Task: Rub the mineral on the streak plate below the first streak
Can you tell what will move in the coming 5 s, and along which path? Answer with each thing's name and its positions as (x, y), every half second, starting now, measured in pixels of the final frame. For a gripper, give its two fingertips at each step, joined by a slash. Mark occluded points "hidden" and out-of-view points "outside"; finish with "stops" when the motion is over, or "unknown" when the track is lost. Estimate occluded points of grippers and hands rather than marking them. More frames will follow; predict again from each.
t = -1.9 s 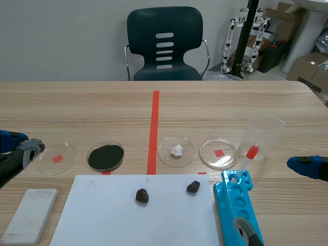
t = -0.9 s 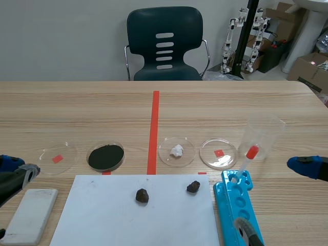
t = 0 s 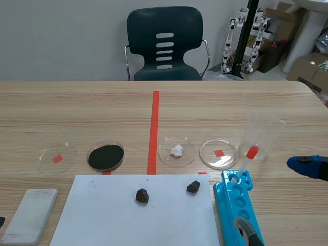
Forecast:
robot's left gripper: outside (16, 220)/(23, 221) (17, 227)/(24, 227) (22, 223)/(28, 223) (20, 224)/(27, 224) (9, 222)/(16, 222) (26, 224)/(32, 224) (11, 225)/(18, 225) (16, 226)/(23, 226) (27, 224)/(33, 224) outside/(6, 226)

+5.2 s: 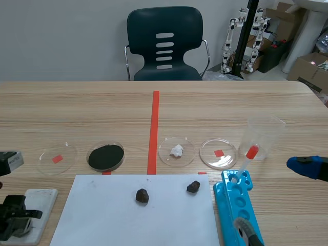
dark gray mineral: hidden hidden hidden hidden (31, 139) (57, 141) (63, 169) stops
robot's left gripper: (19, 226)/(25, 226) (3, 225)/(10, 225) (30, 227)/(36, 227) (33, 198)/(39, 198) (22, 138)/(28, 139) (47, 138)/(53, 143) (55, 167)/(59, 174) stops

